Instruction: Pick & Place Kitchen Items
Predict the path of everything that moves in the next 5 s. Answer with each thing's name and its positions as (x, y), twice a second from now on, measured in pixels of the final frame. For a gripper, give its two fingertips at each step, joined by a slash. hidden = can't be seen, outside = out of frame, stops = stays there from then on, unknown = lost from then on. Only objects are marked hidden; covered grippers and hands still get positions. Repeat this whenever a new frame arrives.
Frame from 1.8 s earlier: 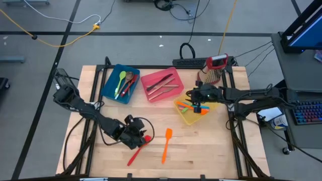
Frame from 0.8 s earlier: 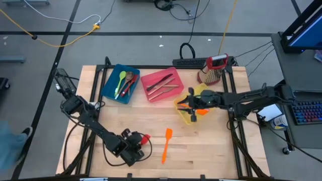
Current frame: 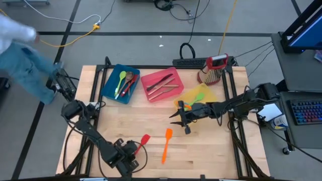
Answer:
red spatula: (139, 150) (139, 150) (141, 152) (140, 152) (141, 152) (140, 153) (141, 154) (145, 153) (151, 150) (155, 148) (156, 147)
robot's left gripper: (132, 151)/(134, 155) (129, 158)/(132, 161) (130, 158)/(131, 160) (136, 152)/(136, 152) (129, 159)/(130, 162) (122, 163)/(124, 167) (126, 160)/(127, 162) (132, 156)/(132, 157) (138, 150)/(139, 150) (141, 149)/(141, 149) (141, 149)/(141, 149)
robot's right gripper: (170, 123)/(169, 118) (169, 122)/(168, 118) (169, 122)/(168, 118) (168, 133)/(166, 128) (156, 137)/(154, 132) (158, 144)/(155, 140) (158, 144)/(155, 139) (160, 142)/(158, 137) (165, 145)/(163, 140) (163, 141)/(162, 137) (165, 143)/(164, 140)

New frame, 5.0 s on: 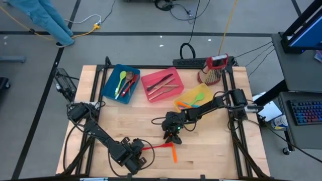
red spatula: (156, 147) (156, 144) (156, 144) (157, 143) (163, 138) (178, 124) (193, 107) (198, 103) (197, 106) (196, 110) (198, 112)
robot's left gripper: (141, 149)/(141, 149) (141, 149)/(142, 150) (142, 149)/(142, 149) (143, 148)/(143, 149) (143, 145)/(146, 149) (143, 144)/(146, 148) (144, 143)/(147, 147) (145, 142)/(148, 146) (145, 142)/(148, 146) (146, 141)/(149, 145) (151, 138)/(153, 143)
robot's right gripper: (165, 143)/(164, 140) (163, 141)/(163, 137) (166, 143)/(165, 140) (166, 141)/(166, 141) (171, 136)/(171, 136) (185, 126)/(184, 125) (203, 107)/(203, 107) (212, 100)/(212, 99) (205, 110)/(205, 109) (204, 106)/(203, 103) (193, 105)/(193, 100)

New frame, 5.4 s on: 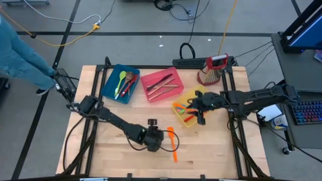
orange spatula: (173, 143) (173, 143) (173, 143) (173, 143) (173, 143) (173, 143) (170, 143) (167, 143) stops
robot's left gripper: (160, 131)/(160, 136) (170, 130)/(167, 134) (175, 132)/(171, 135) (172, 129)/(169, 132) (170, 131)/(167, 135) (176, 132)/(174, 136) (173, 134)/(170, 138) (166, 134)/(164, 138) (164, 139)/(162, 142) (171, 146)/(166, 150) (170, 152)/(164, 156)
robot's right gripper: (186, 112)/(186, 108) (188, 123)/(188, 118) (185, 126)/(185, 122) (185, 127)/(185, 122) (185, 127)/(185, 123) (183, 135)/(182, 131) (183, 135)/(182, 131) (183, 136)/(182, 132) stops

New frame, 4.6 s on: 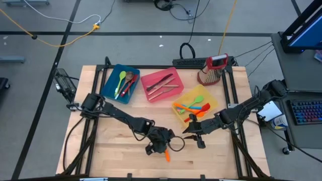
orange spatula: (166, 144) (165, 144) (165, 144) (168, 142) (171, 141) (173, 139) (173, 138) (172, 137) (171, 136) (170, 136) (176, 128)
robot's left gripper: (171, 148)/(166, 152) (170, 152)/(164, 155) (168, 150)/(167, 150) (175, 146)/(174, 147) (178, 141)/(177, 143) (179, 140)/(179, 142) (181, 139)/(180, 141) (182, 137)/(181, 139) (183, 137)/(182, 139) (182, 133)/(182, 135) (178, 123)/(177, 125)
robot's right gripper: (184, 138)/(183, 134) (184, 138)/(183, 134) (184, 138)/(183, 134) (183, 151)/(182, 147) (182, 151)/(181, 147) (183, 148)/(183, 144) (184, 146)/(185, 142) (184, 142)/(184, 140) (184, 141)/(184, 140) (184, 141)/(184, 141) (187, 132)/(187, 131)

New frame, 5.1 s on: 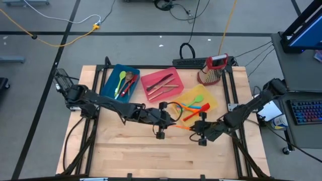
orange spatula: (178, 126) (193, 112) (193, 106) (190, 103) stops
robot's left gripper: (177, 121)/(177, 123) (175, 120)/(175, 122) (175, 120)/(175, 122) (175, 120)/(175, 122) (174, 120)/(174, 122) (164, 109)/(164, 111) (141, 96)/(142, 98) (123, 89)/(123, 91) (117, 92)/(117, 94) (120, 97)/(121, 99) (124, 103)/(124, 105)
robot's right gripper: (189, 130)/(189, 129) (205, 115)/(205, 114) (208, 110)/(208, 109) (206, 106)/(206, 105) (206, 103)/(208, 99) (202, 100)/(203, 98) (195, 92)/(196, 92) (195, 90)/(195, 90) (196, 96)/(196, 96) (196, 97)/(196, 97) (203, 103)/(203, 103)

